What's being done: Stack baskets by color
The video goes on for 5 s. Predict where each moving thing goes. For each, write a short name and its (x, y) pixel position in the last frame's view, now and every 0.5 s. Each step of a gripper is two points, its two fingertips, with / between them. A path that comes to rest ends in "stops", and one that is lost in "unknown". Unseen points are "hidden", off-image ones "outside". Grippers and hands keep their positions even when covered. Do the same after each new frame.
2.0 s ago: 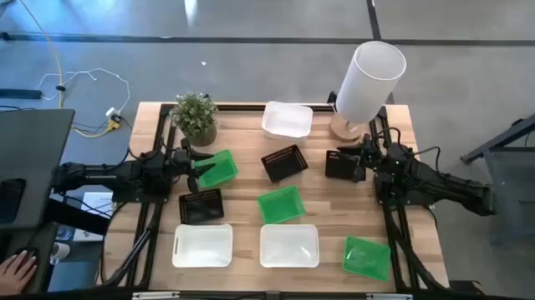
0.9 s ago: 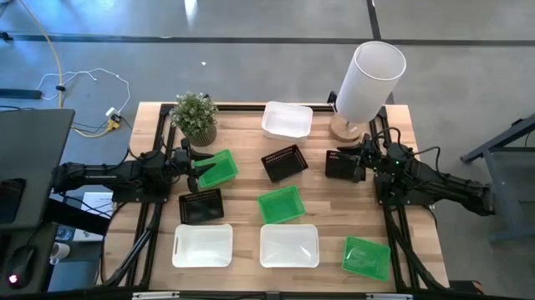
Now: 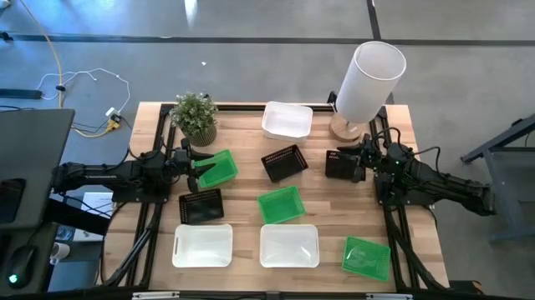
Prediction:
robot's left gripper: (214, 157)/(216, 164) (214, 157)/(216, 164) (214, 157)/(216, 164) (214, 157)/(216, 164) (214, 156)/(216, 163) (215, 161)/(216, 168) (213, 159)/(213, 166) (212, 162)/(211, 170) (208, 181)/(206, 188) (206, 200)/(205, 208) (207, 213)/(206, 221)

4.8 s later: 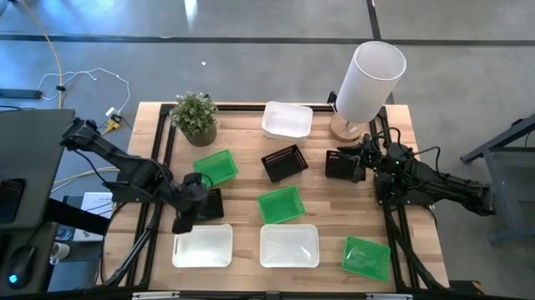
white plastic basket: (202, 246) (202, 246) (202, 246) (202, 246) (202, 246) (202, 246) (202, 248) (214, 251) (227, 236) (247, 224) (264, 222)
robot's left gripper: (207, 208)/(206, 217) (207, 216)/(206, 224) (207, 219)/(206, 227) (207, 222)/(205, 230) (210, 225)/(208, 233) (210, 226)/(209, 231) (210, 229)/(210, 229) (221, 227)/(221, 228) (231, 212)/(231, 212) (254, 194)/(254, 194) (273, 196)/(273, 196)

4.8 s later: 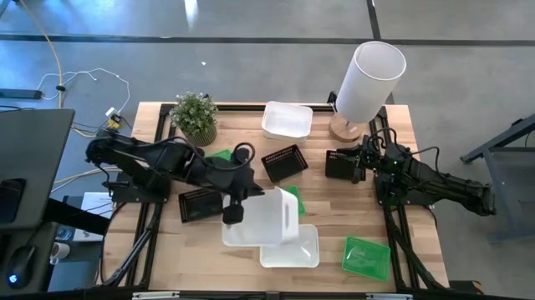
white plastic basket: (260, 217) (270, 231) (280, 241) (288, 241) (285, 236) (285, 239) stops
robot's left gripper: (265, 192)/(265, 192) (279, 202)/(279, 202) (291, 220)/(291, 220) (293, 217)/(293, 217) (289, 214)/(289, 214) (288, 219)/(288, 219) (289, 220)/(289, 220) (291, 222)/(291, 222) (290, 222)/(290, 222) (290, 220)/(290, 223) (289, 216)/(289, 221)

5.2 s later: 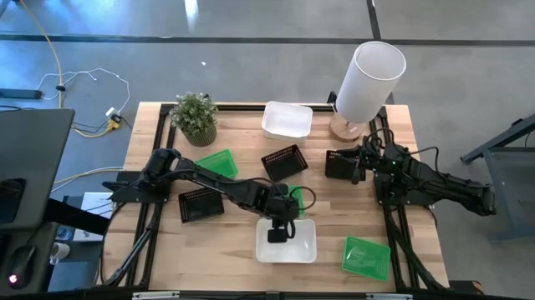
robot's left gripper: (289, 217)/(289, 220) (283, 209)/(282, 212) (260, 186)/(259, 188) (239, 178)/(239, 180) (225, 172)/(226, 174) (219, 168)/(220, 170) stops
robot's right gripper: (335, 156)/(336, 152) (335, 156)/(336, 152) (335, 157)/(336, 153) (335, 157)/(336, 153) (335, 155)/(336, 153) (338, 145)/(339, 143) (342, 141)/(343, 138) (336, 156)/(339, 150) (338, 170)/(340, 164) (335, 178)/(338, 172) (336, 182)/(338, 176)

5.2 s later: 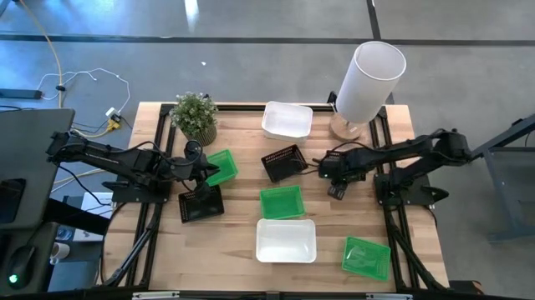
black mesh basket: (345, 165) (349, 170) (332, 155) (302, 146) (285, 152) (282, 159) (282, 160) stops
robot's right gripper: (337, 183)/(340, 178) (339, 182)/(339, 182) (322, 168)/(322, 168) (294, 160)/(294, 160) (284, 169)/(284, 169) (283, 175)/(283, 175) (284, 172)/(284, 172) (286, 175)/(286, 175) (287, 174)/(286, 174) (288, 175)/(285, 169) (287, 171)/(287, 164)

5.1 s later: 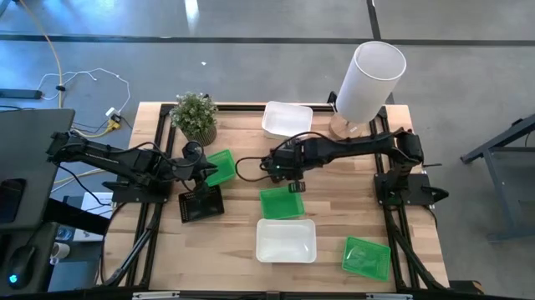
green mesh basket: (215, 168) (215, 168) (215, 168) (215, 168) (215, 168) (217, 169) (222, 171) (226, 173) (232, 173) (237, 169) (237, 160)
robot's left gripper: (217, 167)/(218, 170) (219, 169)/(221, 177) (225, 167)/(226, 173) (224, 172)/(226, 178) (224, 176)/(226, 182) (225, 177)/(226, 180) (226, 179)/(226, 180) (232, 183)/(232, 183) (234, 187)/(234, 187) (237, 184)/(237, 184) (237, 175)/(237, 175)
robot's right gripper: (288, 171)/(288, 164) (302, 165)/(303, 158) (314, 155)/(316, 148) (317, 153)/(319, 146) (317, 152)/(319, 146) (317, 152)/(319, 146) (308, 156)/(311, 150) (293, 158)/(295, 152) (279, 154)/(282, 148) (257, 149)/(260, 143) (253, 132)/(256, 126)

